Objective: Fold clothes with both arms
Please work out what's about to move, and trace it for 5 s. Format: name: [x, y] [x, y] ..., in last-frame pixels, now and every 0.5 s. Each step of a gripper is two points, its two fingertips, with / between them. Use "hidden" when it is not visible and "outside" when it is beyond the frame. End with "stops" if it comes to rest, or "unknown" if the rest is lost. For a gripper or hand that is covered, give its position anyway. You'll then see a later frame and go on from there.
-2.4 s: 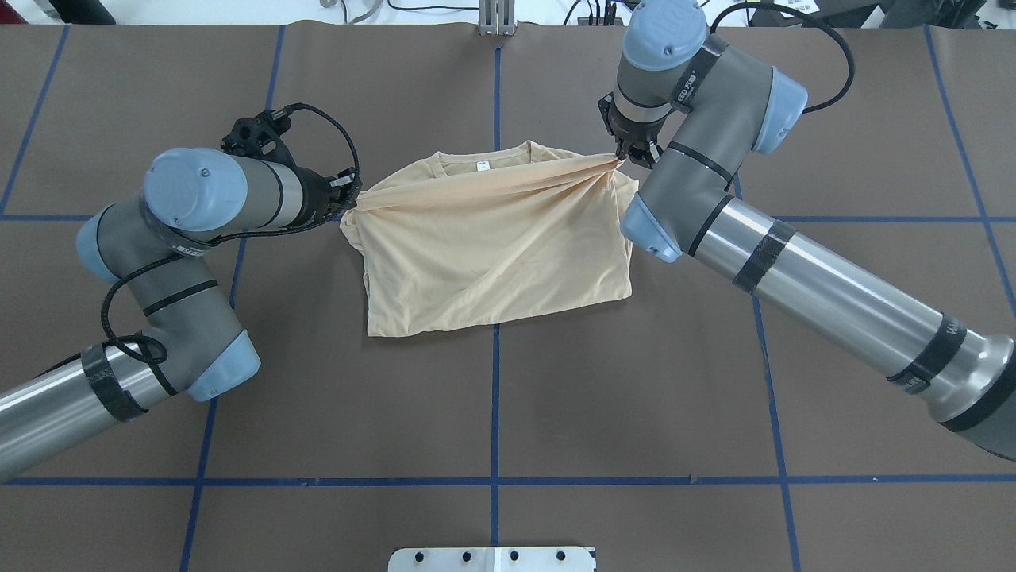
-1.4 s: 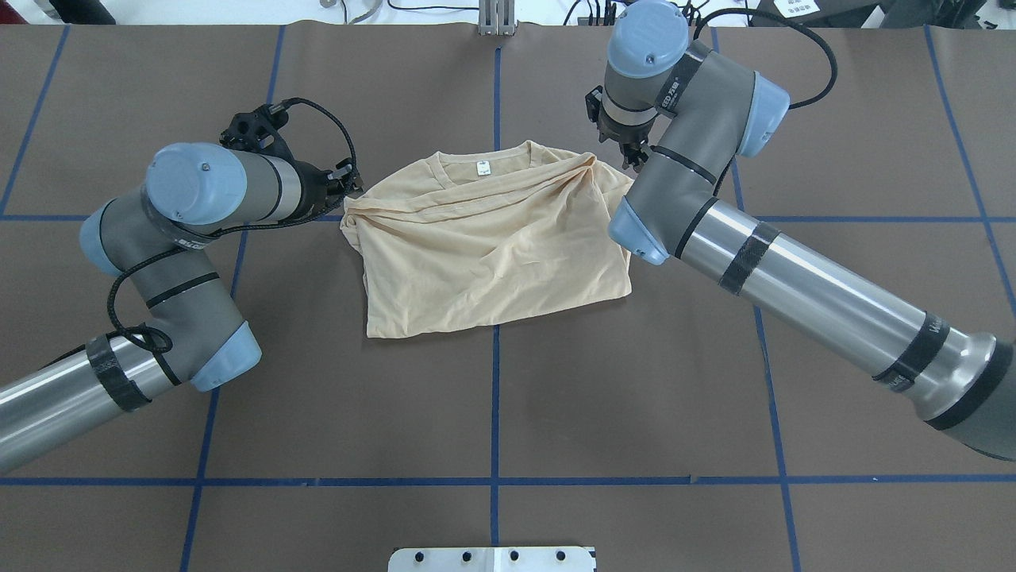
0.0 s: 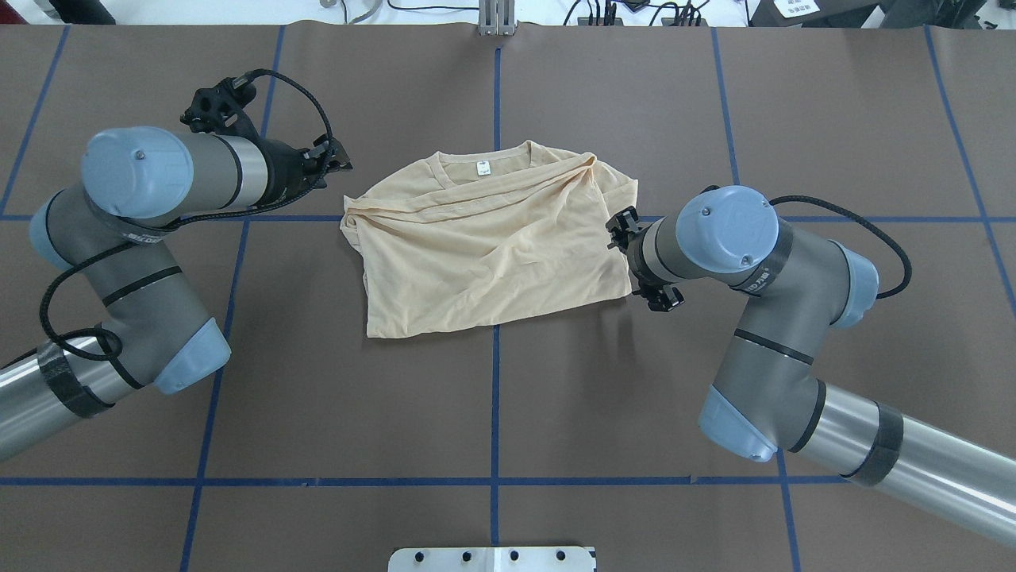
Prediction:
cream T-shirt: [491, 240] [491, 240] [491, 240] [491, 241] [498, 264] [519, 324] [543, 388] [543, 388] [543, 388] [542, 387] [525, 368]
robot's left gripper: [325, 180]/[348, 164] [324, 180]/[348, 164] [319, 183]/[343, 167] [315, 186]/[339, 170] [321, 183]/[345, 167] [334, 198]/[359, 182] [355, 274]/[383, 258] [365, 332]/[395, 318] [370, 357]/[399, 344] [373, 365]/[396, 356] [382, 343]/[383, 343]
robot's right gripper: [615, 247]/[638, 289] [605, 270]/[629, 310] [610, 272]/[631, 307] [623, 280]/[624, 282] [620, 320]/[621, 322] [604, 464]/[606, 466] [603, 519]/[615, 533] [591, 477]/[638, 534] [599, 425]/[646, 487] [603, 416]/[649, 478] [605, 416]/[651, 477]

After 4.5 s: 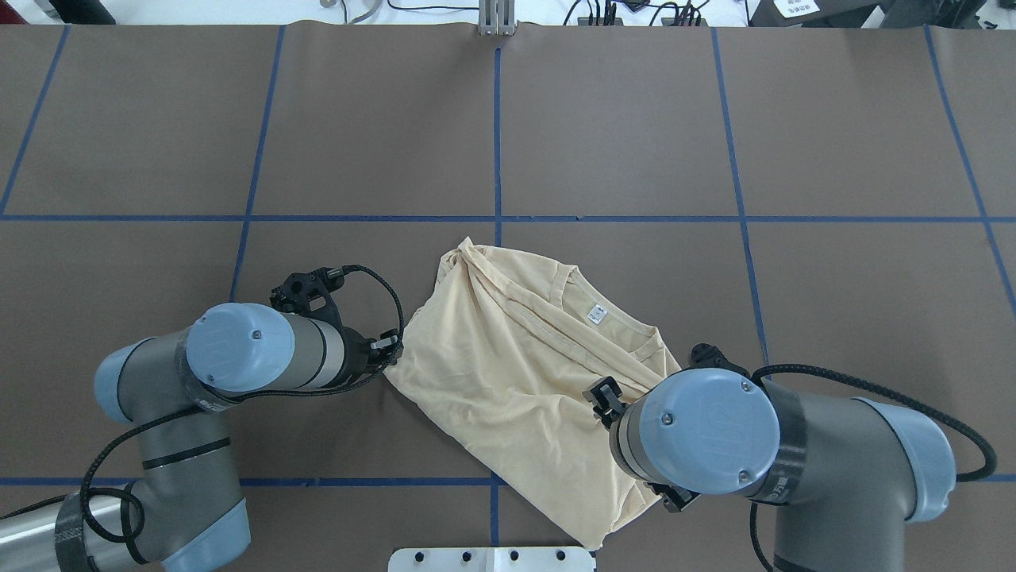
cream T-shirt: [543, 388] [526, 369] [509, 349] [489, 307] stops
robot's left gripper: [373, 365]/[396, 356] [383, 345]/[383, 345] [393, 231]/[394, 231] [409, 163]/[412, 162] [381, 163]/[412, 153] [336, 182]/[369, 172] [328, 187]/[361, 176] stops
robot's right gripper: [603, 416]/[649, 478] [604, 416]/[650, 477] [605, 412]/[651, 474] [609, 386]/[653, 448] [593, 355]/[633, 414] [549, 372]/[592, 423] [530, 387]/[571, 426] [539, 400]/[562, 420] [559, 412]/[560, 413] [566, 419]/[568, 420] [558, 424]/[572, 437]

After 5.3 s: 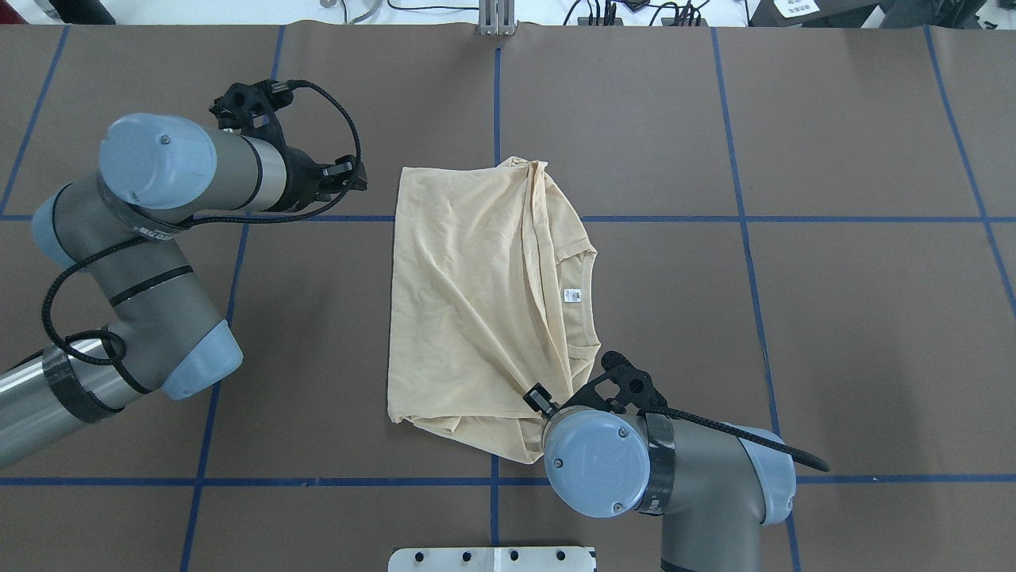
robot's left gripper: [330, 193]/[363, 183] [331, 194]/[364, 184] [331, 194]/[364, 184] [331, 194]/[364, 183] [331, 194]/[364, 183] [331, 194]/[364, 183] [329, 195]/[362, 184] [331, 200]/[363, 188] [359, 260]/[388, 242] [380, 365]/[405, 340] [387, 432]/[412, 404]
robot's right gripper: [553, 416]/[576, 439] [555, 402]/[579, 434] [550, 400]/[574, 433] [551, 402]/[571, 430] [550, 401]/[572, 430] [553, 401]/[571, 425] [561, 408]/[563, 411] [556, 403]/[557, 405] [559, 406]/[560, 408] [563, 410]/[564, 411] [566, 412]/[567, 413]

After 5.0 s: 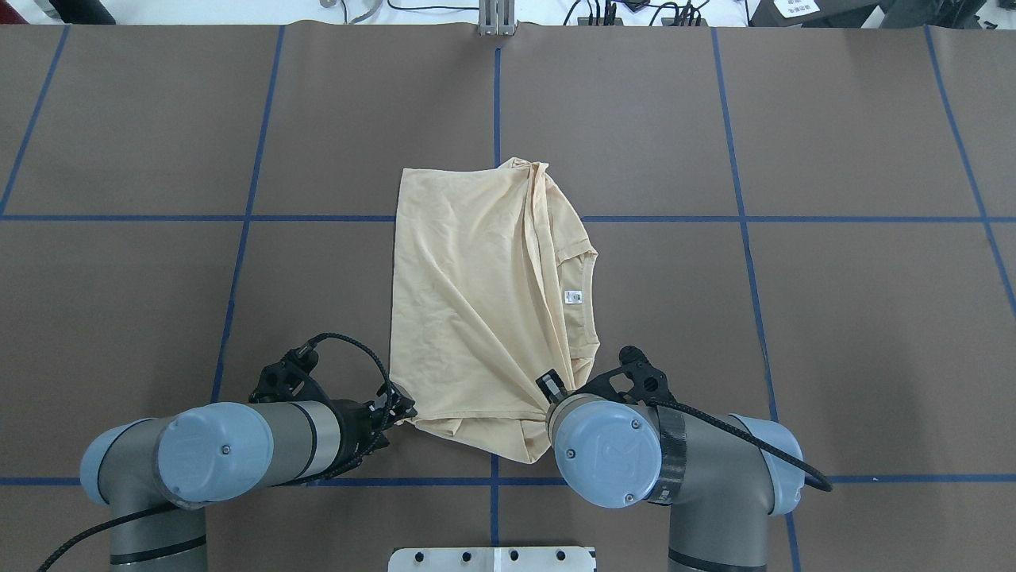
cream T-shirt: [489, 307] [489, 307] [489, 307] [490, 309] [495, 324] [497, 331] [500, 314] [502, 297] [503, 284] [504, 276] [505, 268]
robot's left gripper: [387, 434]/[412, 407] [389, 433]/[412, 407] [393, 429]/[412, 406] [402, 416]/[403, 415] [402, 431]/[403, 430] [400, 437]/[401, 436] [398, 423]/[399, 422] [398, 305]/[399, 304] [400, 242]/[401, 242] [411, 208]/[411, 208] [383, 152]/[411, 128]
robot's right gripper: [566, 412]/[567, 413] [566, 412]/[567, 413] [566, 412]/[567, 413] [567, 412]/[568, 413] [579, 425]/[580, 426] [582, 446]/[583, 447] [604, 429]/[605, 430] [602, 330]/[603, 332] [584, 267]/[585, 269] [583, 242]/[584, 244] [594, 163]/[617, 184]

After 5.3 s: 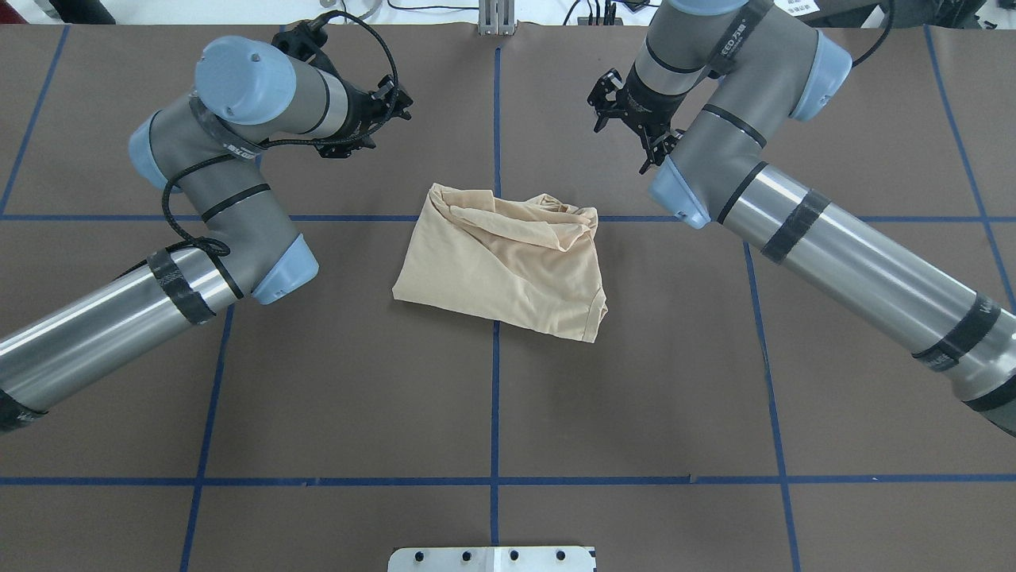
robot's left gripper: [372, 143]/[405, 117] [311, 161]/[349, 149] [115, 154]/[168, 166] outside outside outside outside outside outside outside outside
robot's right gripper: [603, 135]/[643, 171] [715, 125]/[768, 153] [911, 132]/[976, 135] outside outside outside outside outside outside outside outside

